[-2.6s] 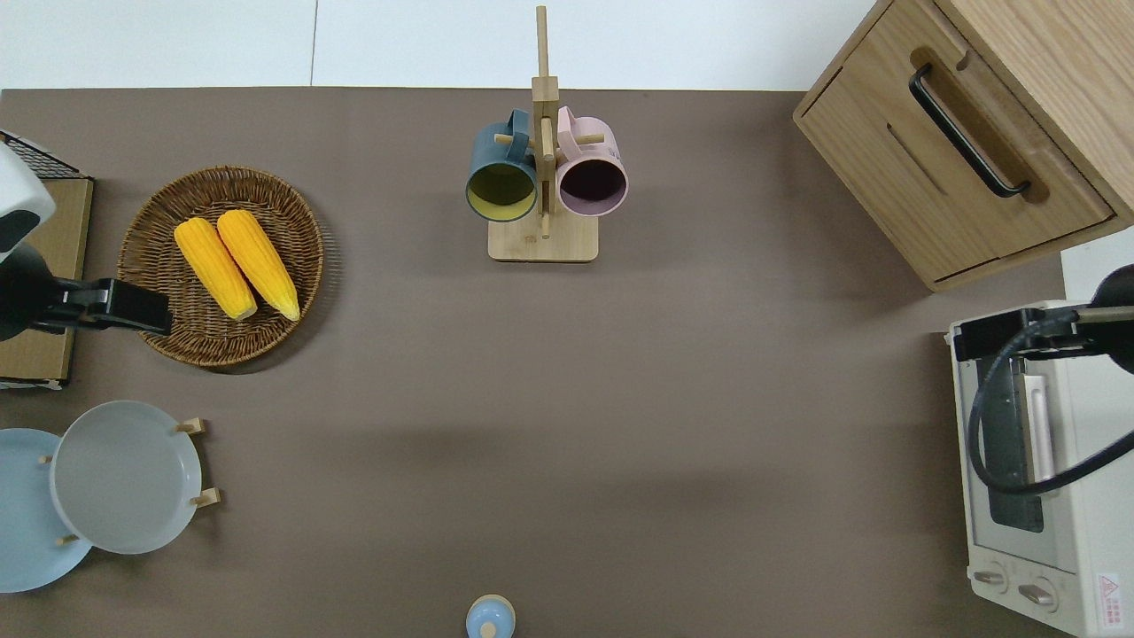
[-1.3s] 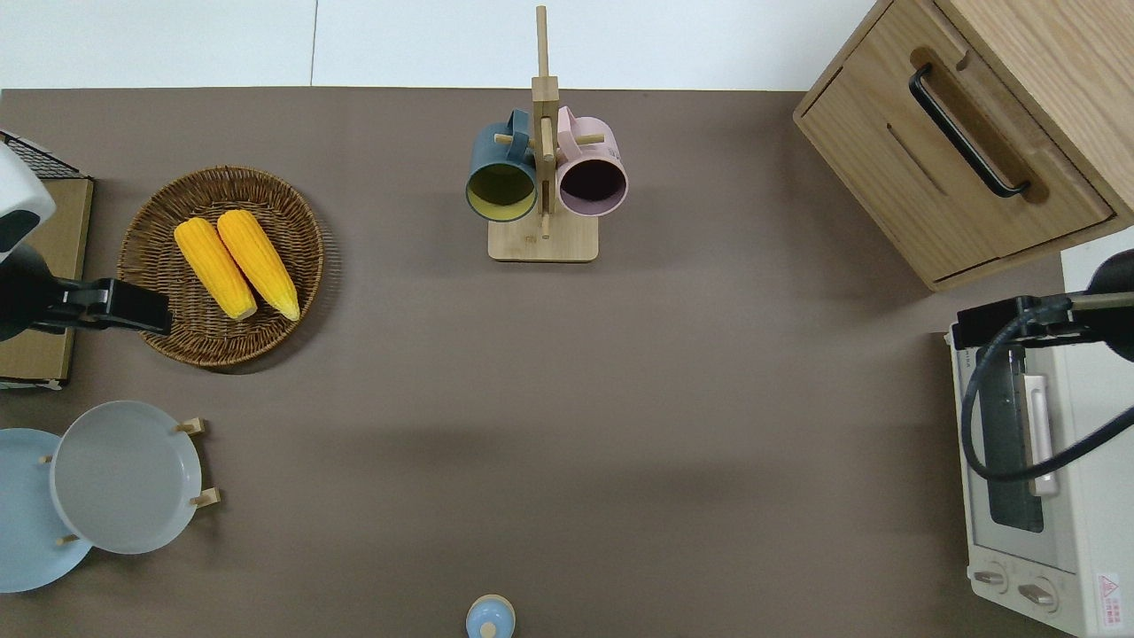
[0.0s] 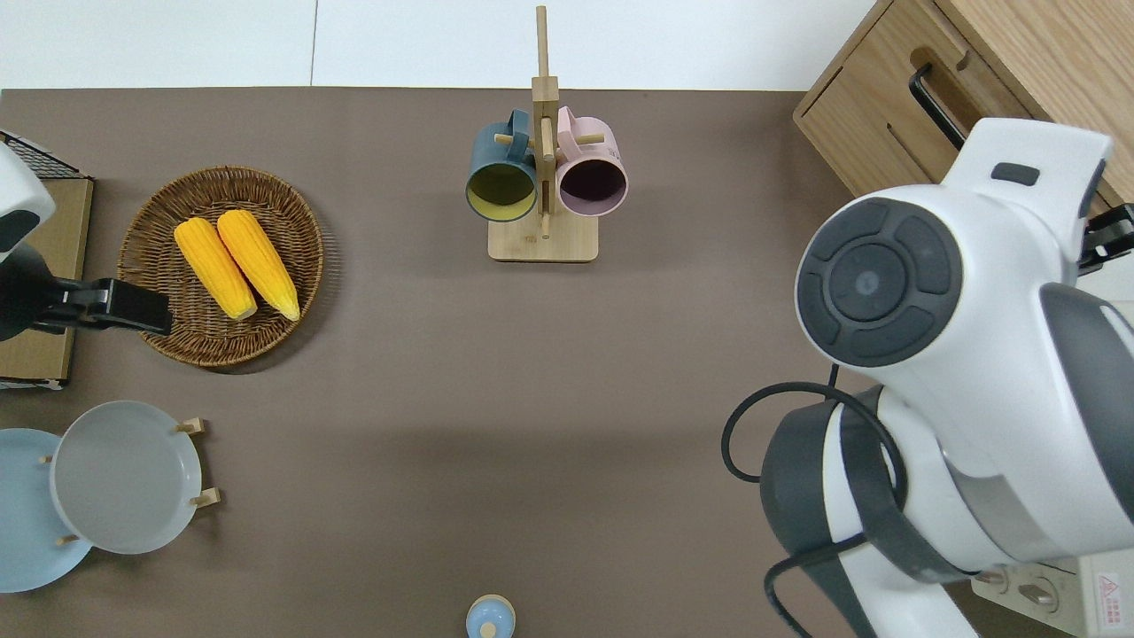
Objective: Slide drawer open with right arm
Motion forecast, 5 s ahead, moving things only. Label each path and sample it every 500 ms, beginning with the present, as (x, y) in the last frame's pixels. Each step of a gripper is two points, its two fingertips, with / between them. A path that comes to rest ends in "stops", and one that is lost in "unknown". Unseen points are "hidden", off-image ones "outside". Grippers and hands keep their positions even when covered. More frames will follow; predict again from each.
wooden drawer with black handle: (985, 124) (985, 124) (985, 124) (985, 124) (985, 124) (985, 124) (985, 124) (985, 124) (985, 124) (976, 129) (963, 137)
robot's right gripper: (1114, 245)/(992, 293) (1080, 179)/(978, 240) (1023, 126)/(948, 189) (988, 131)/(921, 182) (980, 146)/(922, 186) (988, 142)/(935, 179) (1002, 124)/(950, 162) (978, 116)/(929, 155) (987, 111)/(960, 133) (978, 117)/(968, 125) (965, 125)/(955, 132)

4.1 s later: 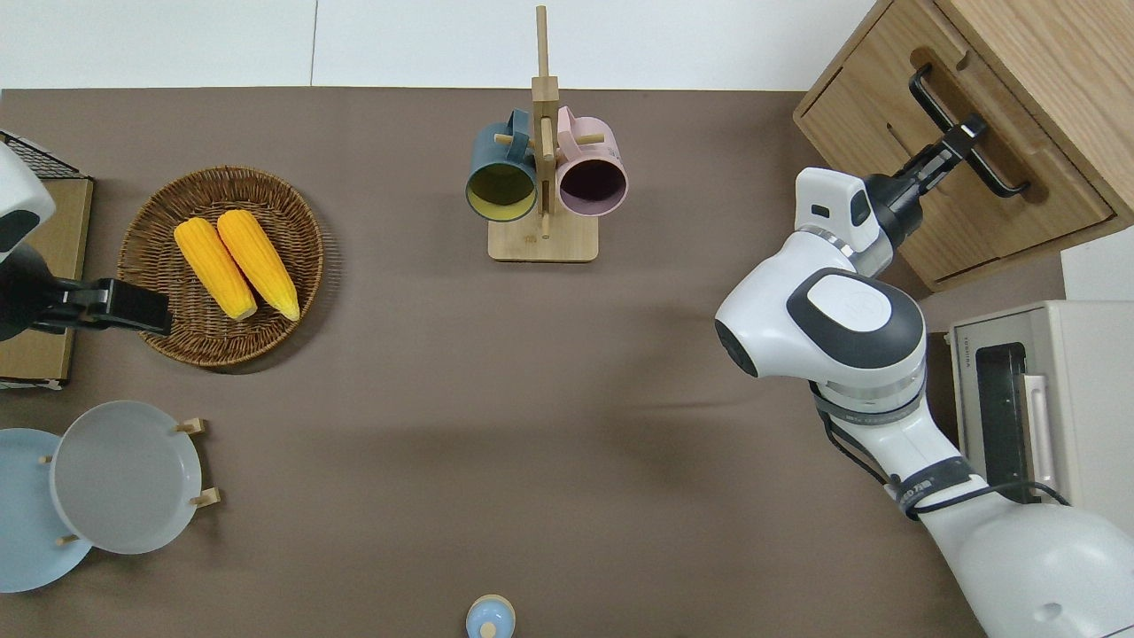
wooden drawer with black handle: (985, 124) (973, 131) (960, 139) (946, 147) (921, 164) (901, 178) (882, 190) stops
small green packet: hidden hidden hidden (957, 170) (913, 200) (876, 225) (843, 245) (857, 248) stops
robot's right gripper: (982, 115)/(967, 127) (978, 117)/(968, 125) (954, 133)/(944, 140) (906, 168)/(897, 174) (857, 201)/(849, 207) (818, 229)/(811, 234) (782, 250)/(776, 255) (780, 246)/(768, 255) (776, 242)/(745, 265) (770, 243)/(732, 265) (746, 267)/(684, 286)

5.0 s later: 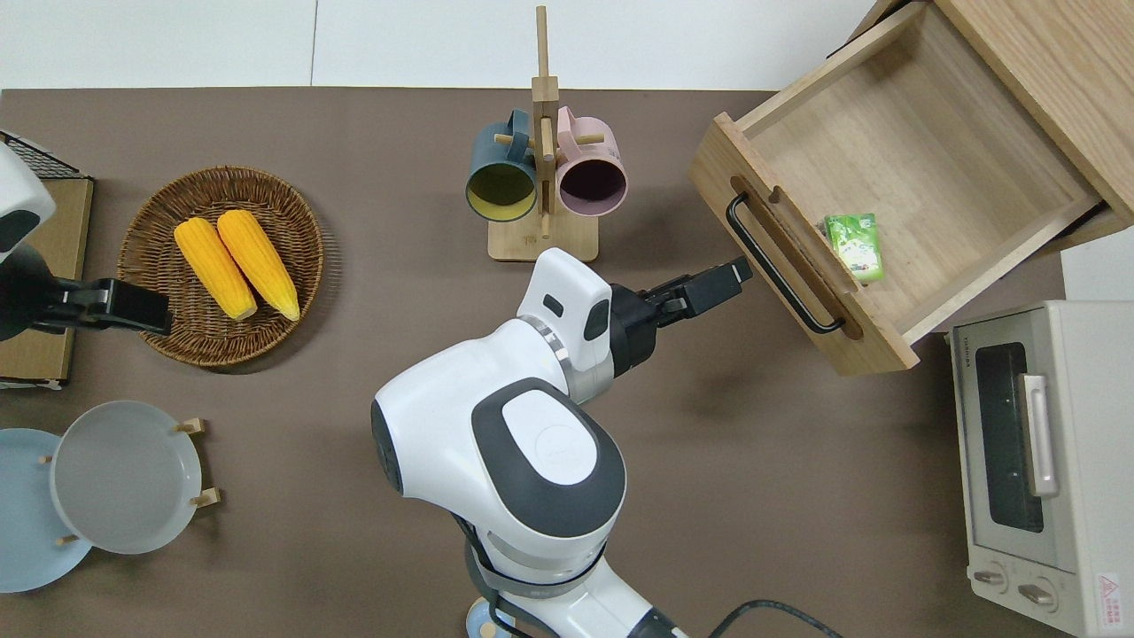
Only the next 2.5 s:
robot's right gripper: (746, 267)/(684, 286) (782, 304)/(687, 312) (906, 319)/(792, 321) (1030, 312)/(923, 317) (1058, 306)/(958, 314) (1058, 300)/(964, 307)

